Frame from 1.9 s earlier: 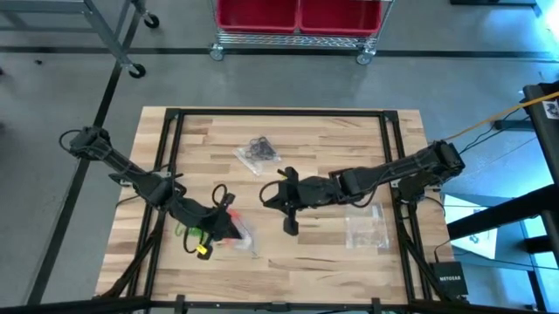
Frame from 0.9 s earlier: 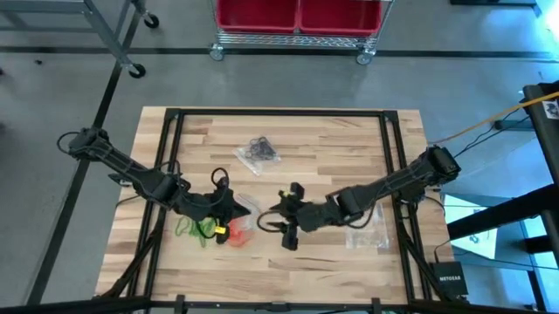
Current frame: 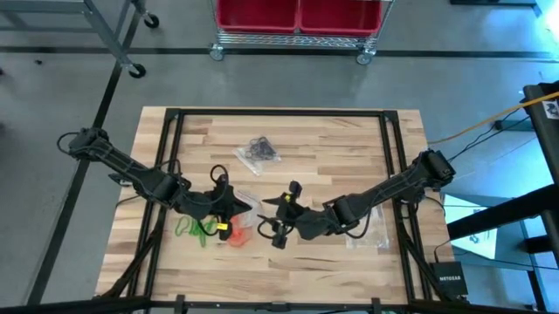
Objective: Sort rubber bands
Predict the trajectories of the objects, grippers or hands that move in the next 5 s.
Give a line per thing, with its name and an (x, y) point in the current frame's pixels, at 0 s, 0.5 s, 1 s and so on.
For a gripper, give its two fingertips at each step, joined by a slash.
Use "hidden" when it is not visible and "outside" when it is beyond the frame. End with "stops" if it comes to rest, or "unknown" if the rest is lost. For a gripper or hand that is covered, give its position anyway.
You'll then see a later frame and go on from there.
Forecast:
clear plastic zip bag: (247, 210) (250, 215) (247, 214) (248, 214) (249, 214) (251, 215) (250, 215) (245, 218) (248, 210) (254, 200) (259, 200)
robot's left gripper: (252, 208)/(252, 208) (251, 210)/(251, 210) (251, 210)/(251, 210) (251, 209)/(251, 209) (251, 209)/(251, 209) (251, 209)/(251, 209) (247, 214)/(247, 214) (242, 208)/(242, 208) (233, 202)/(234, 205) (230, 197)/(232, 204) (242, 194)/(244, 203)
robot's right gripper: (258, 214)/(263, 201) (265, 194)/(272, 182) (261, 214)/(264, 200) (259, 211)/(263, 197) (259, 210)/(263, 197) (263, 202)/(265, 197) (257, 210)/(257, 210) (257, 229)/(257, 229) (265, 204)/(265, 204) (268, 207)/(268, 206) (270, 218)/(271, 208)

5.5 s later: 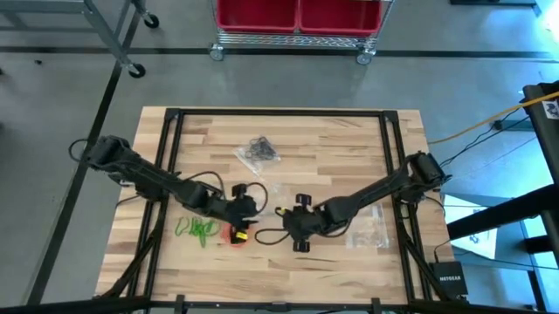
clear plastic zip bag: (265, 200) (266, 199) (268, 199) (270, 199) (270, 199) (268, 202) (268, 207) (267, 210) (267, 211) (264, 207) (262, 201)
orange rubber band: hidden (244, 231) (244, 231) (244, 231) (244, 231) (244, 231) (244, 231) (244, 231) (243, 231) (246, 248) (251, 257)
robot's left gripper: (258, 212)/(257, 221) (261, 209)/(260, 217) (264, 207)/(264, 215) (266, 207)/(265, 215) (266, 193)/(268, 200) (269, 193)/(272, 200) (270, 204)/(273, 211) (267, 210)/(269, 217) (266, 211)/(266, 211) (264, 217)/(264, 217) (260, 195)/(260, 195)
robot's right gripper: (288, 229)/(289, 219) (281, 220)/(285, 211) (286, 232)/(290, 223) (284, 223)/(288, 214) (281, 223)/(286, 215) (281, 223)/(286, 215) (281, 223)/(286, 215) (281, 223)/(286, 215) (281, 223)/(286, 215) (291, 232)/(295, 222) (273, 217)/(277, 204)

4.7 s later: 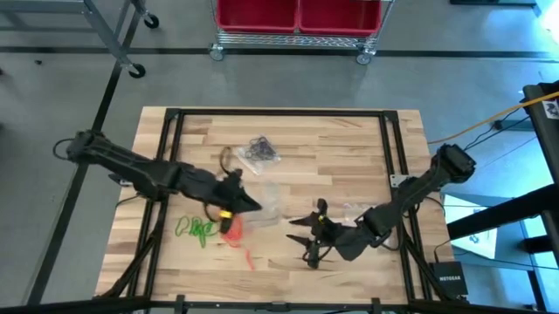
clear plastic zip bag: (261, 205) (263, 198) (265, 193) (265, 193) (263, 194) (263, 194) (261, 190) (261, 186) stops
robot's left gripper: (262, 208)/(262, 208) (260, 194)/(260, 194) (261, 190)/(261, 190) (262, 190)/(262, 190) (255, 189)/(255, 189) (252, 188)/(252, 188) (243, 184)/(241, 193) (250, 186)/(247, 197) (255, 189)/(252, 200) (259, 182)/(257, 193) (260, 186)/(260, 186)
robot's right gripper: (287, 234)/(290, 223) (268, 208)/(271, 196) (262, 199)/(265, 188) (261, 197)/(262, 196) (265, 198)/(265, 198) (267, 199)/(267, 199) (266, 194)/(266, 194) (263, 187)/(263, 187) stops

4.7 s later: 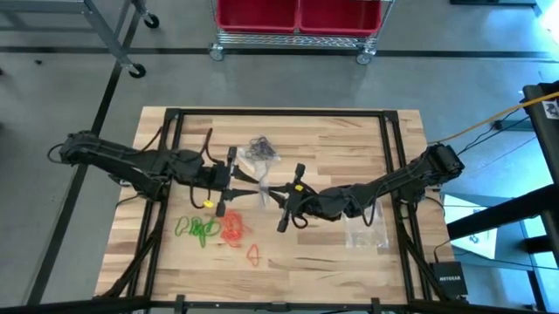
clear plastic zip bag: (263, 181) (262, 185) (253, 185) (250, 190) (249, 194) (249, 193) (251, 194) (252, 193) (257, 201) (260, 207) (261, 207)
robot's left gripper: (260, 184)/(259, 191) (259, 189)/(259, 189) (250, 190)/(250, 190) (246, 192)/(246, 192) (249, 193)/(249, 193) (248, 194)/(248, 194) (248, 194)/(248, 194) (248, 194)/(248, 194) (244, 191)/(244, 191) (244, 191)/(244, 191) (249, 192)/(244, 204)
robot's right gripper: (261, 188)/(261, 188) (260, 190)/(260, 190) (262, 197)/(264, 188) (259, 202)/(261, 187) (247, 200)/(249, 189) (252, 195)/(252, 194) (252, 196)/(255, 184) (252, 194)/(253, 193) (261, 201)/(261, 201) stops

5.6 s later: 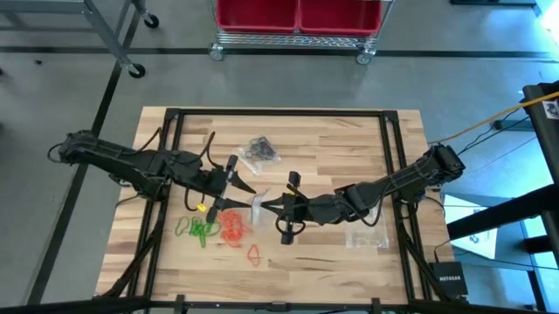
clear plastic zip bag: (259, 207) (257, 202) (267, 213) (277, 219) (281, 221) (283, 222) (286, 224) stops
robot's left gripper: (256, 193)/(252, 205) (257, 187)/(257, 187) (251, 180)/(251, 180) (246, 191)/(246, 191) (254, 198)/(255, 206) (256, 196)/(258, 204) (267, 221)/(266, 229) (259, 213)/(259, 220) stops
robot's right gripper: (260, 205)/(260, 205) (261, 200)/(261, 200) (271, 202)/(271, 202) (278, 219)/(278, 219) (276, 218)/(278, 212) (293, 215)/(295, 207) (290, 193)/(293, 185) (293, 214)/(295, 206) (295, 227)/(297, 219) stops

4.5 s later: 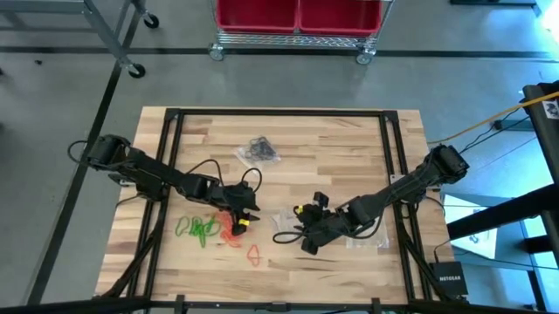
robot's right gripper: (295, 226)/(297, 218) (294, 226)/(297, 218) (280, 226)/(283, 218) (271, 219)/(275, 212) (273, 221)/(277, 214) (271, 223)/(274, 215) (272, 223)/(276, 216) stops

